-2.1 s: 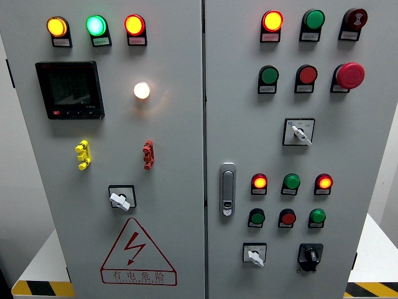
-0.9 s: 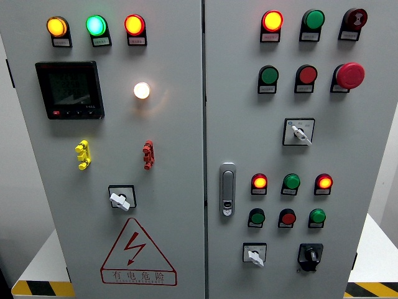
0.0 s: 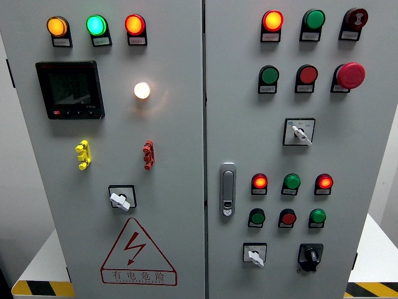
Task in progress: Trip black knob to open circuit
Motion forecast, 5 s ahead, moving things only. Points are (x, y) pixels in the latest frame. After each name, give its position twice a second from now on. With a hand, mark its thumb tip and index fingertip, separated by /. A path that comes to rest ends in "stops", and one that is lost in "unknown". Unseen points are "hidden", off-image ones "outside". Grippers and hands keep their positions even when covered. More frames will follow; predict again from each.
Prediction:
five-fingered robot hand: outside outside outside outside outside outside outside (330, 298)/(337, 275) (328, 289)/(334, 265) (322, 290)/(326, 266) (315, 291)/(319, 268)

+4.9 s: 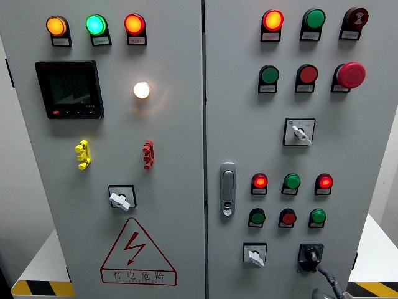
five-fingered robot hand: (316, 291)/(319, 268) (313, 292)/(317, 269) (310, 287)/(315, 265) (308, 289)/(313, 267) (303, 289)/(309, 267) (300, 288)/(307, 266) (300, 286)/(307, 266) (304, 286)/(311, 266) (309, 287)/(315, 267) (317, 290)/(320, 269) (322, 296)/(323, 273)

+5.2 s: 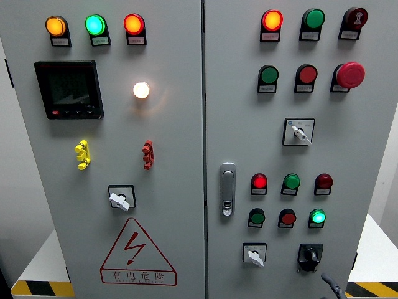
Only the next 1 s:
five-fingered robot hand: (323, 298)/(323, 275) (331, 298)/(331, 287) (336, 298)/(336, 295)

